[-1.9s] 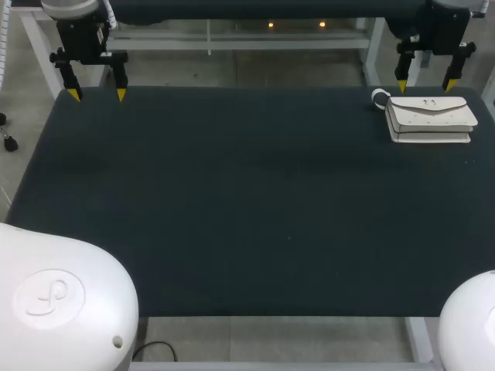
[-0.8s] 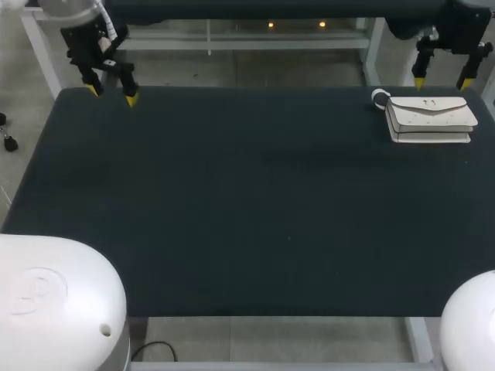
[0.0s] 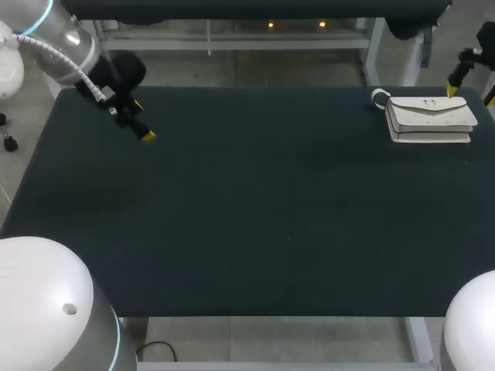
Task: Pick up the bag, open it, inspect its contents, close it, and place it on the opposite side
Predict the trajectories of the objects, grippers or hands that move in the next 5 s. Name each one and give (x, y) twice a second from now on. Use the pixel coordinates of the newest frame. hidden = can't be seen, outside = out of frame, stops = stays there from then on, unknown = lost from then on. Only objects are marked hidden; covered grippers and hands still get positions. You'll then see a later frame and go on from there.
white handbag: (429, 119) (429, 119) (429, 119) (429, 119) (429, 119) (429, 119) (429, 119) (429, 119) (425, 119) (414, 120) (394, 123)
robot's left gripper: (143, 121) (155, 132) (165, 137) (169, 138) stops
robot's right gripper: (471, 98) (479, 102) (478, 103) (476, 105) (480, 105) (479, 115) (475, 117) (471, 118) (469, 118) (454, 116) (438, 113)

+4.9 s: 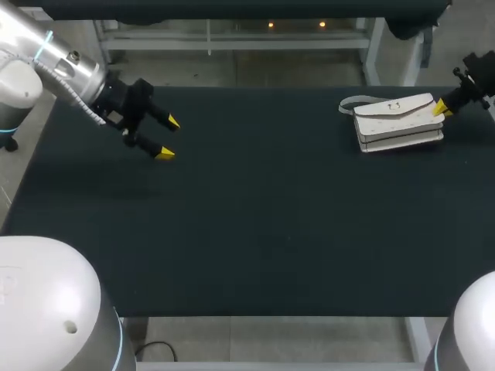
white handbag: (398, 122) (380, 128) (362, 133) (345, 138) (338, 142) (325, 145) (295, 151) (276, 156) (275, 158) (275, 158) (268, 161)
robot's right gripper: (439, 114) (438, 113) (421, 114) (386, 132) (379, 138) (371, 140) (335, 149) (317, 158) (319, 154) (315, 153) (309, 156)

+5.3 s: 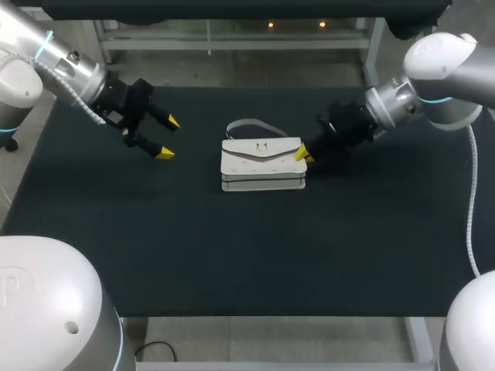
robot's left gripper: (171, 139) (171, 139) (171, 139) (171, 139) (171, 139) (171, 139) (174, 136) (180, 126) (189, 128) (197, 128) (203, 129)
robot's right gripper: (302, 158) (295, 159) (293, 159) (310, 147) (315, 126) (311, 121) (307, 114) (293, 127) (287, 139) (282, 143) (281, 158)

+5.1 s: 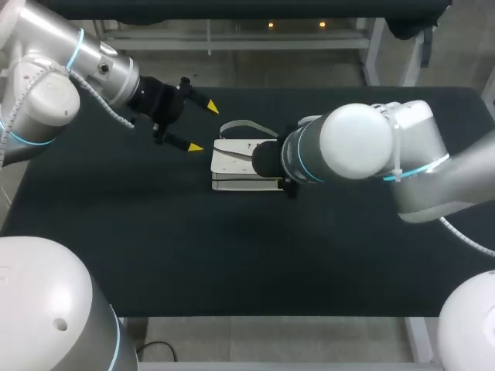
robot's left gripper: (205, 128) (214, 128) (219, 128) (220, 129) (223, 134) (226, 147) (232, 149) (235, 148) (238, 148) (237, 142) (236, 139)

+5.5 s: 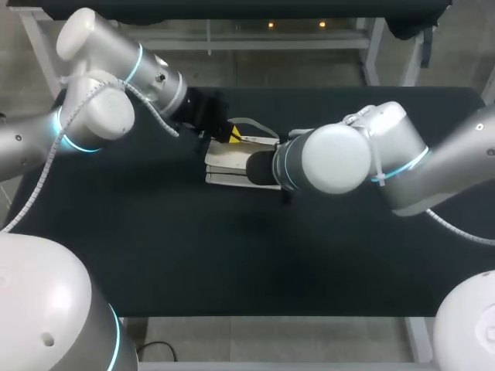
white handbag: (247, 160) (247, 159) (247, 161) (247, 160) (247, 159) (247, 157) (247, 152) (244, 142) (242, 133) stops
robot's left gripper: (235, 136) (230, 124) (234, 132) (235, 130) (239, 128) (240, 128) (238, 122) (238, 105) (234, 93) stops
robot's right gripper: (276, 168) (277, 170) (277, 170) (277, 170) (277, 170) (277, 170) (277, 170) (275, 165) (281, 154) (278, 147) (276, 136)

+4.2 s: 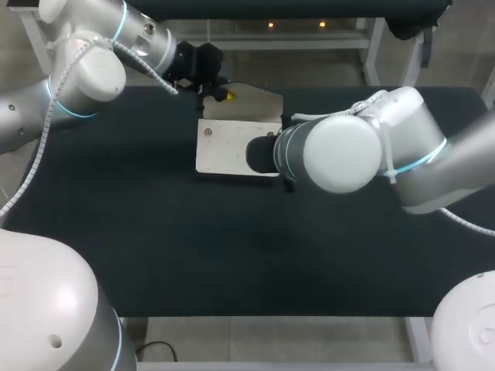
robot's right gripper: (279, 150) (278, 147) (275, 125) (264, 117) (262, 117) (261, 120) (260, 128) (259, 131) (259, 133) (257, 131) (260, 135)

